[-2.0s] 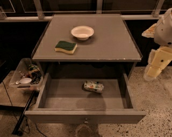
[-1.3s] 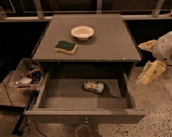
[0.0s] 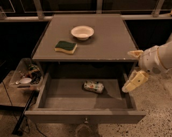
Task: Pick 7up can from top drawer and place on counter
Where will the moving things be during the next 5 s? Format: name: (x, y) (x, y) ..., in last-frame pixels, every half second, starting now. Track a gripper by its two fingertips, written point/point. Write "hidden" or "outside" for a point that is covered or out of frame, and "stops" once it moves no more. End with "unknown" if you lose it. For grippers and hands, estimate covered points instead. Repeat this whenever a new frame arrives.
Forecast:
robot gripper: (124, 90)/(128, 53) (116, 95)/(121, 61) (110, 98)/(116, 67) (106, 100)/(113, 71) (103, 100)/(111, 71) (98, 101)/(107, 72) (94, 102)/(103, 74) (93, 100)/(102, 73) (93, 99)/(102, 73) (93, 96)/(100, 77) (93, 93)/(98, 81)

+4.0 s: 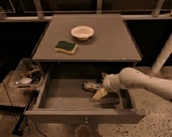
7up can: (94, 87) (93, 87) (93, 87) (93, 86) (93, 86) (97, 85) (105, 80) (110, 71) (112, 59) (110, 57) (106, 49)
robot gripper: (93, 99)/(102, 73) (93, 96)/(100, 77) (93, 93)/(98, 81) (93, 92)/(98, 81) (94, 92)/(98, 80) (98, 91)/(102, 79) (105, 87)/(109, 75) (110, 78)/(114, 66) (114, 66)/(117, 52) (112, 64)/(115, 50) (107, 56)/(111, 44)

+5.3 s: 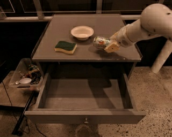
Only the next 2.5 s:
7up can: (104, 44) (107, 42) (108, 41) (108, 41) stops
robot gripper: (105, 49)/(109, 39) (106, 47)/(111, 38) (106, 46)/(112, 37) (106, 46)/(112, 38) (107, 46)/(112, 38) (105, 47)/(113, 37)

